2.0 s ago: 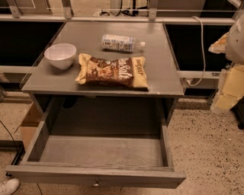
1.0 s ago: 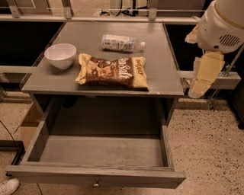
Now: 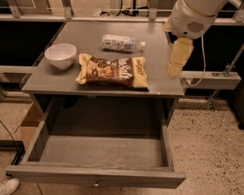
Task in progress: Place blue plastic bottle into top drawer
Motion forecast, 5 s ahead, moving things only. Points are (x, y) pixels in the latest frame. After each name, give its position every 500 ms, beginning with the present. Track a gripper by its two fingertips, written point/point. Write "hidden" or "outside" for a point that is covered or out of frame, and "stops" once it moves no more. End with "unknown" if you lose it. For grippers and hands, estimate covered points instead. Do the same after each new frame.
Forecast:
robot gripper: (171, 77)/(164, 28) (158, 70)/(151, 24) (158, 70)/(151, 24) (151, 61)/(146, 19) (145, 52)/(141, 15) (142, 48)/(140, 12) (136, 47)/(133, 14) (134, 48)/(132, 14) (129, 50)/(128, 18) (125, 53)/(124, 22) (126, 55)/(126, 25)

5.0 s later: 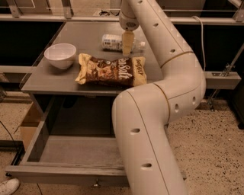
robot gripper: (126, 55)/(126, 25) (130, 53)/(129, 23) (134, 51)/(133, 21) (136, 50)/(136, 21) (135, 52)/(136, 24) (134, 54)/(137, 26) (134, 56)/(137, 28) (132, 57)/(135, 30) (129, 59)/(131, 32) (128, 55)/(130, 36) (127, 53)/(129, 40)

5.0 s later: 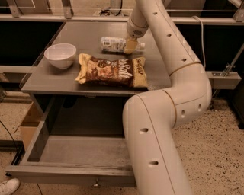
clear plastic bottle with blue label: (121, 45) (121, 45) (122, 44) (123, 41) (124, 36) (125, 31) (127, 25) (133, 24) (139, 24) (143, 19) (147, 14)
robot gripper: (127, 53)/(129, 40) (128, 52)/(129, 40) (128, 51)/(130, 38) (130, 49)/(131, 35) (131, 45)/(132, 29) (133, 40)/(132, 23) (134, 35)/(133, 16) (140, 34)/(140, 15) (147, 34)/(147, 14) (150, 30)/(152, 9) (154, 27)/(157, 4)

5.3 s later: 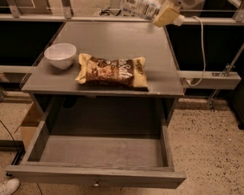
clear plastic bottle with blue label: (149, 10) (149, 14) (149, 18) (150, 27) (153, 35) (158, 42) (160, 51) (158, 60) (152, 71) (147, 81) (143, 90)
robot gripper: (156, 24)/(161, 1) (155, 29)/(160, 5) (155, 34)/(160, 9) (156, 43)/(162, 18) (158, 51)/(165, 26) (162, 60)/(171, 33) (163, 69)/(172, 42) (160, 78)/(170, 51) (154, 89)/(165, 61) (149, 99)/(160, 71) (145, 108)/(156, 80)

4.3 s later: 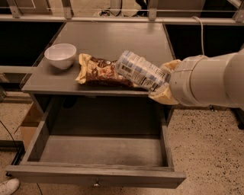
clear plastic bottle with blue label: (148, 78) (144, 87) (140, 96) (136, 103) (132, 110) (127, 117) (124, 120) (121, 122) (118, 123) (115, 125) (111, 129)
robot gripper: (151, 96)/(162, 68) (146, 105)/(158, 77) (142, 113)/(154, 86) (138, 120)/(149, 94) (134, 127)/(144, 102) (129, 134)/(140, 109) (126, 137)/(136, 113) (123, 138)/(132, 115) (120, 139)/(129, 116) (117, 140)/(126, 118) (114, 144)/(122, 123)

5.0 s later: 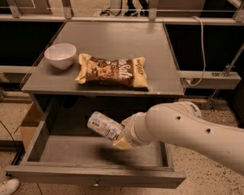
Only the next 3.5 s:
clear plastic bottle with blue label: (111, 129) (109, 132) (107, 134) (106, 136) (105, 139) (105, 141) (105, 142) (103, 147)
robot gripper: (114, 144)/(122, 123) (112, 146)/(120, 125) (109, 147)/(117, 127) (108, 149)/(115, 130) (107, 151)/(115, 132) (106, 153)/(115, 135) (106, 154)/(114, 136) (105, 159)/(117, 132)

